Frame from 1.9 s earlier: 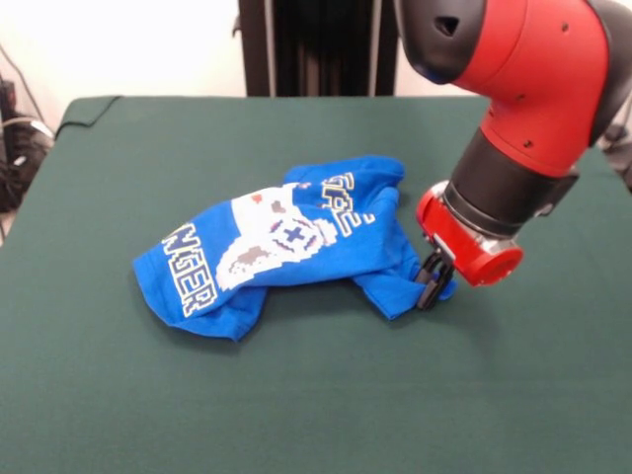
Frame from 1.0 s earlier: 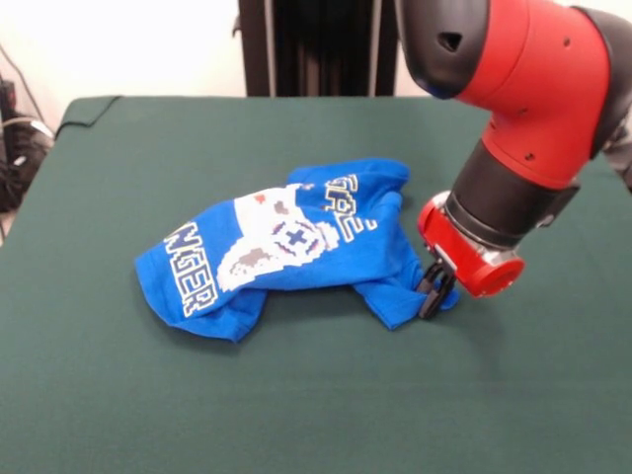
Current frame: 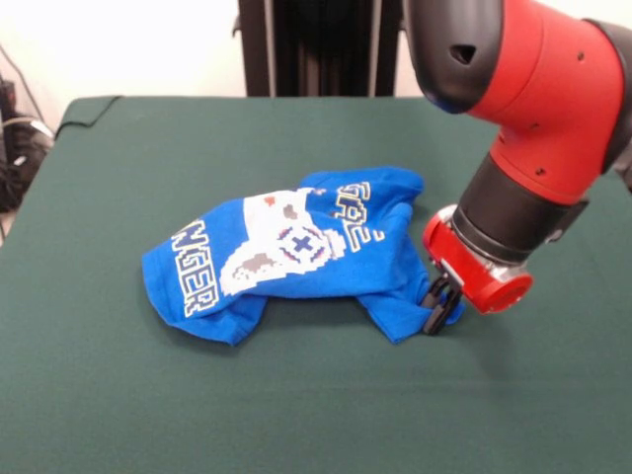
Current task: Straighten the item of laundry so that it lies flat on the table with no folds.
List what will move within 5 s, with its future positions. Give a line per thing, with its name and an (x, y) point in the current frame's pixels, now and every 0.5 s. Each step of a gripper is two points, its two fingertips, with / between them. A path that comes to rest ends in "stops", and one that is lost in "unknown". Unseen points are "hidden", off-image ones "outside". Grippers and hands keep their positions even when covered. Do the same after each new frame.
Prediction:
blue printed T-shirt: (301, 257) (301, 257) (301, 256) (300, 252) (311, 254) (338, 277) (352, 287) stops
gripper: (422, 326)/(422, 326) (422, 326)/(422, 326) (422, 323)/(422, 323) (425, 295)/(425, 295) (448, 293)/(448, 293) (476, 327)/(476, 327) (495, 356)/(495, 356) (500, 371)/(481, 345) (505, 375)/(479, 340) (530, 361)/(498, 323) (545, 297)/(505, 257)

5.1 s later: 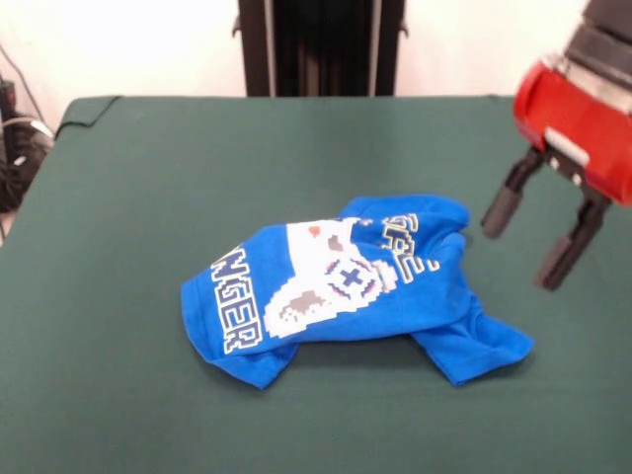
gripper: (537, 281)/(497, 241) (445, 232)/(416, 194) (311, 240)/(292, 201) (214, 262)/(199, 223) (233, 298)/(218, 258) (236, 301)/(223, 263) (239, 294)/(226, 257) (242, 285)/(230, 249) (243, 265)/(233, 230) (233, 269)/(225, 237) (230, 302)/(224, 274)

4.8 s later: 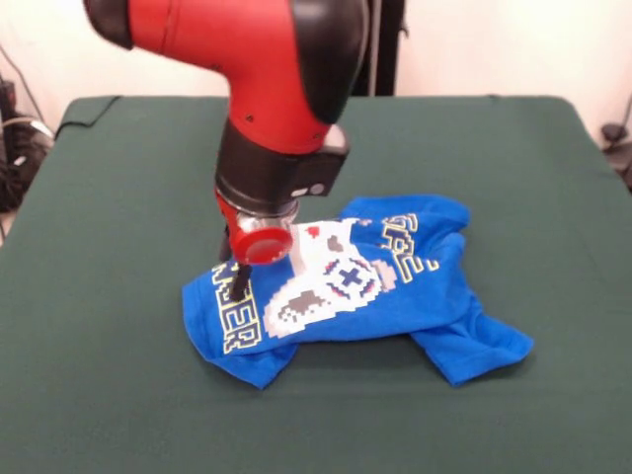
blue printed T-shirt: (353, 287) (362, 289) (369, 289) (371, 283) (360, 279) (343, 270) (338, 270) (333, 308) (313, 358) (313, 367) (311, 366)
gripper: (229, 292)/(222, 263) (242, 304)/(235, 276) (268, 309)/(260, 284) (269, 264)/(269, 264) (247, 219)/(247, 219) (224, 188)/(224, 188) (215, 193)/(215, 193) (202, 365)/(202, 365) (185, 461)/(185, 461) (255, 464)/(255, 464) (237, 428)/(237, 428)

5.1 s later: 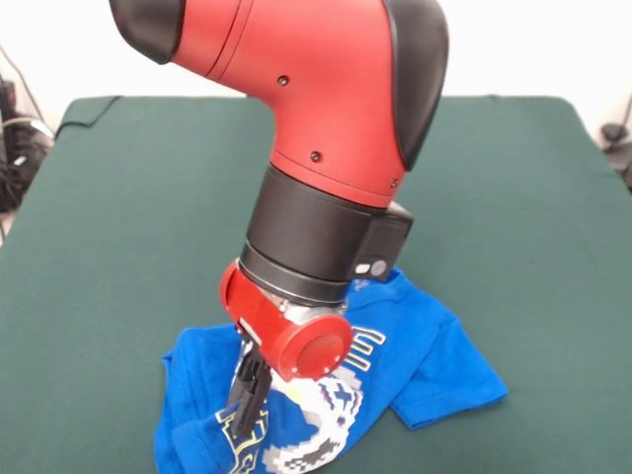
gripper: (233, 427)/(233, 427) (232, 424)/(228, 417) (247, 438)/(218, 402) (250, 384)/(221, 347) (225, 291)/(197, 254) (229, 271)/(201, 236) (254, 308)/(227, 275) (265, 357)/(236, 327) (245, 366)/(219, 338) (229, 369)/(204, 341) (214, 355)/(190, 326)

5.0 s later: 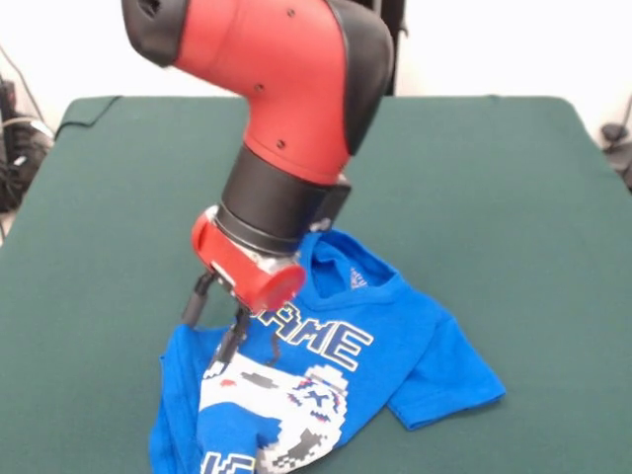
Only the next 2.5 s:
gripper: (214, 355)/(190, 326) (151, 307)/(131, 278) (137, 293)/(117, 265) (174, 310)/(153, 281) (237, 330)/(212, 302) (243, 340)/(219, 314)

